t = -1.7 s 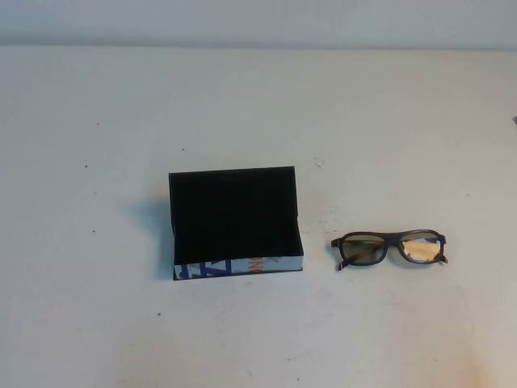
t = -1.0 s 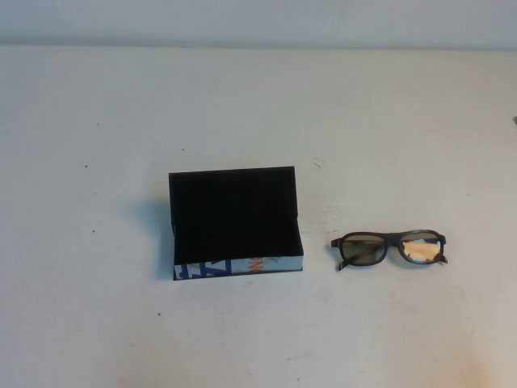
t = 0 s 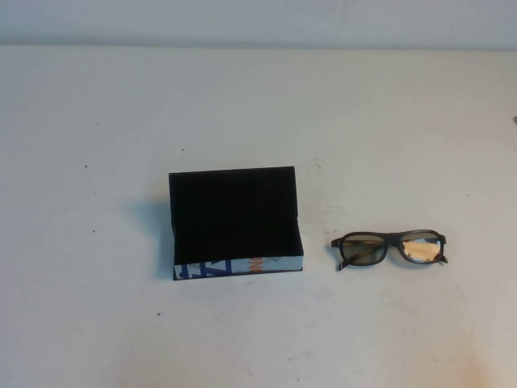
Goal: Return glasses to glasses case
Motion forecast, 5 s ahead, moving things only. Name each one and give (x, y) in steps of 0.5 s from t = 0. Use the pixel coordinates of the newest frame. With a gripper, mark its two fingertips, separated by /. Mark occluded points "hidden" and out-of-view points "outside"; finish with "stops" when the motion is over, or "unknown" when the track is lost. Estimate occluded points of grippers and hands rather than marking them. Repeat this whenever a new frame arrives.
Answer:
robot's right gripper: outside outside outside outside (475, 265)/(475, 265) (399, 253)/(401, 238) (402, 255)/(400, 223) (398, 267)/(396, 235) (396, 270)/(394, 241) (408, 251)/(404, 221) (404, 262)/(394, 223)

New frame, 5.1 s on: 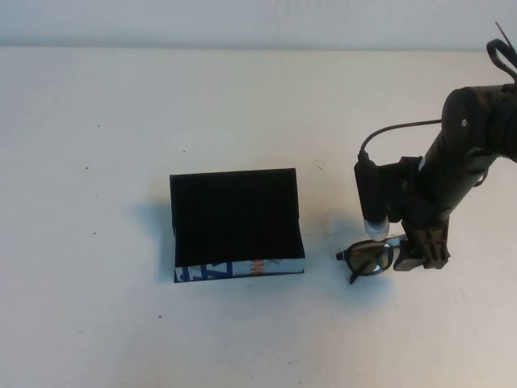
dark-framed glasses: (393, 254) (393, 254) (398, 260) (402, 260) (356, 239) (285, 228) (251, 242) (240, 251) (240, 253) stops
black glasses case with printed side: (236, 223) (236, 223) (236, 223) (236, 223) (236, 223) (236, 223) (236, 223) (236, 223) (237, 229) (238, 234) (237, 233)
robot's right gripper: (401, 265)/(391, 225) (396, 272)/(387, 242) (402, 273)/(394, 249) (405, 263)/(403, 257) (402, 256)/(402, 255) (278, 219)/(277, 217) (247, 232)/(247, 230) (244, 245)/(244, 243) (243, 252)/(242, 251) (244, 257)/(241, 239) (252, 193)/(253, 179)

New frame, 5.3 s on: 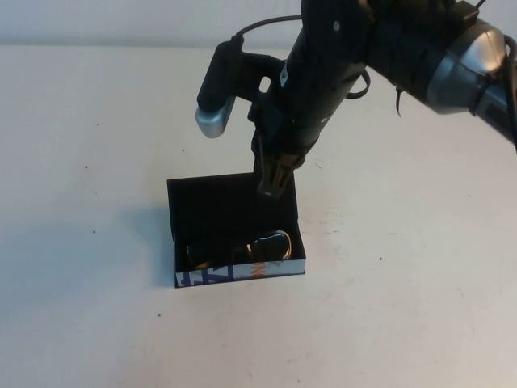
black glasses case with printed side: (236, 228) (236, 228) (236, 228) (236, 228) (236, 228) (236, 228) (236, 228) (236, 229) (237, 233) (238, 238) (237, 243)
robot's left gripper: outside outside outside (143, 282)/(143, 282) (237, 289)/(237, 289) (252, 293)/(252, 293) (258, 288)/(258, 288) (257, 284)/(257, 284) (256, 285)/(256, 285) (255, 277)/(255, 277) (253, 276)/(253, 276)
robot's right gripper: (264, 170)/(264, 170) (267, 168)/(267, 168) (261, 171)/(261, 171) (260, 168)/(260, 168) (260, 154)/(260, 154) (267, 143)/(267, 143) (257, 143)/(257, 143) (250, 168)/(250, 168) (252, 178)/(252, 178) (242, 180)/(242, 180) (247, 205)/(247, 205)

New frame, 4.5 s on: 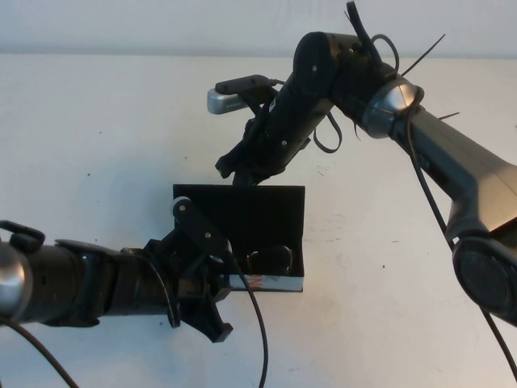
black glasses case with printed side: (238, 238) (237, 243) (236, 249) stops
robot's left gripper: (255, 277)/(255, 277) (253, 276)/(253, 276) (253, 276)/(253, 276) (255, 246)/(255, 246) (195, 159)/(195, 159) outside outside outside stops
robot's right gripper: (242, 180)/(242, 180) (247, 205)/(247, 205) (246, 250)/(246, 250) (246, 251)/(246, 251) (273, 192)/(273, 192) (385, 201)/(385, 201) (488, 277)/(488, 277) (492, 307)/(492, 307) outside outside outside

